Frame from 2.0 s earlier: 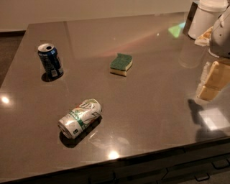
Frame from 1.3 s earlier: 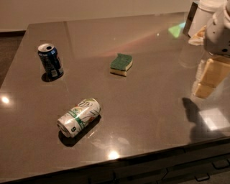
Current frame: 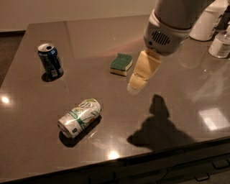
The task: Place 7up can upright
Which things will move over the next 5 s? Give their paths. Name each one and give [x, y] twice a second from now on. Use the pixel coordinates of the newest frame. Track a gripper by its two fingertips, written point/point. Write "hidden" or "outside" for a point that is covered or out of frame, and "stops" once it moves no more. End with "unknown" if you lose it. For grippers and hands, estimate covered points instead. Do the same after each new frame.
robot gripper with tan fingers: [132, 92]/[166, 42] [114, 96]/[160, 55] [105, 100]/[154, 62] [97, 101]/[148, 63] [87, 93]/[142, 62] [74, 89]/[134, 69] [62, 85]/[125, 75] [58, 82]/[121, 84] [56, 81]/[118, 90] [55, 80]/[117, 91] [54, 80]/[115, 91]

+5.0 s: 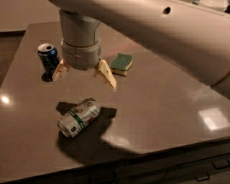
white and green 7up can: [79, 118] [79, 118] [79, 118] [79, 118] [79, 118] [79, 118] [79, 118] [78, 118] [77, 119] [72, 111] [68, 102]
robot gripper with tan fingers: [54, 80]/[115, 91] [53, 84]/[113, 99] [50, 88]/[110, 109] [50, 96]/[107, 114] [50, 100]/[107, 118] [50, 102]/[109, 121] [51, 103]/[111, 123] [60, 106]/[102, 120] [69, 109]/[93, 118] [64, 102]/[89, 110] [58, 94]/[84, 101]

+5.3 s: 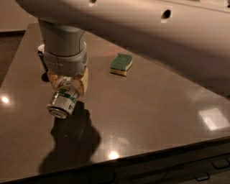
white and green 7up can: [66, 96] [65, 91] [64, 86] [65, 81] [67, 75] [72, 65] [75, 58] [79, 59] [82, 60] [83, 65] [83, 70]
robot gripper with tan fingers: [55, 89]/[82, 95] [52, 85]/[80, 88] [49, 81]/[79, 80] [49, 76]/[78, 75] [52, 70]/[81, 69] [57, 60]/[85, 57] [59, 55]/[85, 48] [64, 55]/[87, 47] [68, 55]/[88, 46] [70, 60]/[90, 51] [72, 65]/[90, 56]

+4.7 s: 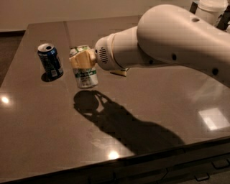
white and green 7up can: [83, 67] [83, 71] [84, 73] [85, 73] [86, 73] [84, 76] [84, 79] [85, 82] [88, 83] [91, 83] [94, 84]
robot gripper with tan fingers: [71, 62]/[91, 52] [72, 67]/[90, 57] [73, 69]/[90, 59] [74, 70]/[91, 59] [75, 70]/[91, 60] [74, 75]/[89, 63] [75, 81]/[89, 66] [77, 85]/[89, 68] [80, 86]/[93, 70] [83, 86]/[96, 70] [83, 94]/[105, 66]

